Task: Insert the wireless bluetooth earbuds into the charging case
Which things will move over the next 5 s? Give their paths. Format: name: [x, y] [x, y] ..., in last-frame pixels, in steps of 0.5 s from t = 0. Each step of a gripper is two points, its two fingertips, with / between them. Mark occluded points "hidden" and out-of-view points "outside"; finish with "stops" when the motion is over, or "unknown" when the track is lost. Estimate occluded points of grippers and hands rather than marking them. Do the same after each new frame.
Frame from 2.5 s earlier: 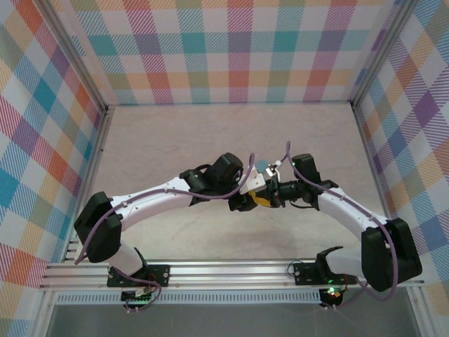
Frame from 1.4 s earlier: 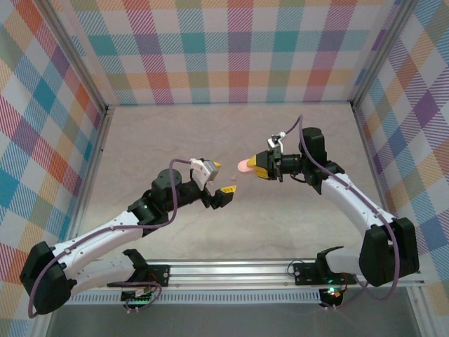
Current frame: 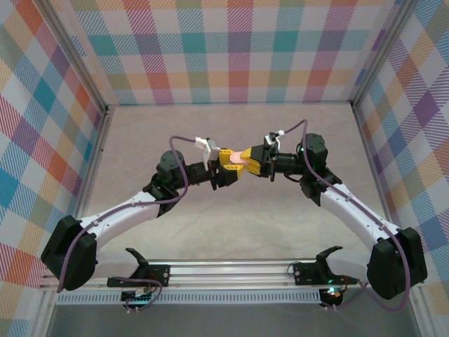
pink charging case: [239, 158] [240, 158] [240, 157] [238, 160] [235, 165] stops
robot's left gripper: [238, 156]/[243, 168] [238, 156]/[244, 168] [239, 158]/[242, 165] [236, 161]/[239, 168] [232, 166]/[235, 174] stops
robot's right gripper: [242, 157]/[242, 162] [242, 155]/[242, 160] [242, 155]/[242, 161] [248, 152]/[250, 164] [252, 171]/[260, 168] [246, 176]/[257, 166] [242, 177]/[252, 168] [242, 168]/[253, 158] [241, 178]/[250, 166] [240, 176]/[250, 164] [240, 172]/[251, 160]

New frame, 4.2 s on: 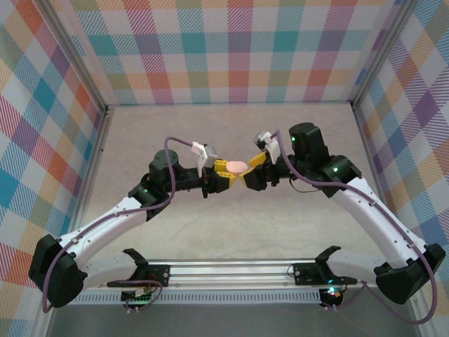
pink charging case: [236, 167] [236, 167] [235, 170] [235, 175] [234, 180] [234, 182] [234, 182] [234, 182] [234, 180] stops
robot's left gripper: [233, 169]/[236, 176] [233, 170]/[236, 177] [233, 169]/[236, 176] [233, 173]/[235, 180] [231, 180]/[233, 188] stops
robot's right gripper: [241, 177]/[250, 165] [241, 174]/[251, 163] [240, 172]/[251, 160] [249, 154]/[260, 144] [246, 195]/[248, 172] [240, 197]/[241, 177] [237, 191]/[239, 171] [236, 190]/[238, 175] [238, 187]/[241, 171] [239, 180]/[244, 166] [240, 171]/[248, 156]

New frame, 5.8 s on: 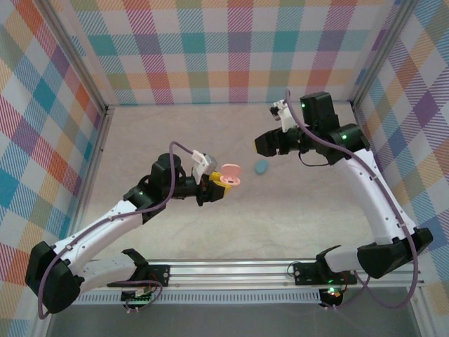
pink charging case: [230, 176] [225, 176] [220, 178] [219, 179] stops
pink earbud: hidden hidden [234, 177] [234, 177] [236, 178] [240, 182] stops
robot's left gripper: [226, 181]/[229, 187] [221, 182]/[225, 188] [216, 184]/[220, 190] [215, 186]/[219, 191] stops
robot's right gripper: [253, 145]/[264, 140] [240, 158]/[249, 159] [229, 170]/[236, 171] [220, 170]/[227, 169] [226, 177]/[235, 176] [230, 180]/[238, 179] [235, 185]/[243, 183] [241, 190]/[250, 191] [234, 185]/[244, 188] [233, 181]/[241, 183] [234, 181]/[241, 182]

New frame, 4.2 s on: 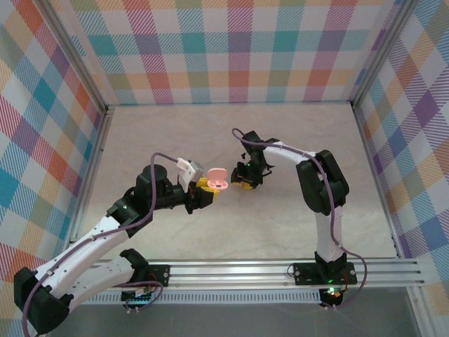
robot's right gripper: [234, 184]/[243, 187] [233, 179]/[240, 180] [234, 181]/[241, 182] [235, 183]/[242, 182] [237, 183]/[241, 182] [237, 182]/[242, 182] [244, 167]/[249, 166] [249, 157]/[254, 156] [227, 168]/[231, 166] [223, 171]/[228, 169] [221, 172]/[227, 170]

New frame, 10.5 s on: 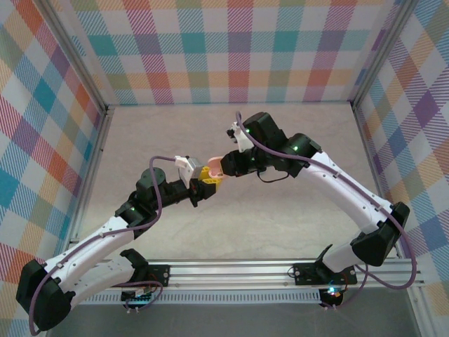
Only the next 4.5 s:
pink charging case: [217, 168] [219, 168] [220, 167] [220, 167] [220, 168] [220, 167] [221, 166] [215, 165] [211, 169] [209, 173]
robot's left gripper: [215, 173]/[220, 180] [216, 173]/[221, 179] [217, 172]/[221, 178] [217, 172]/[221, 178] [217, 173]/[222, 179] [218, 172]/[222, 178] [218, 172]/[222, 178] [212, 171]/[217, 177] [208, 173]/[213, 179] [207, 180]/[212, 185]
robot's right gripper: [222, 168]/[227, 167] [223, 169]/[227, 167] [224, 171]/[228, 169] [225, 169]/[229, 167] [225, 172]/[229, 169] [225, 175]/[232, 169] [231, 163]/[239, 158] [252, 154]/[259, 155] [214, 171]/[220, 171] [202, 181]/[209, 179]

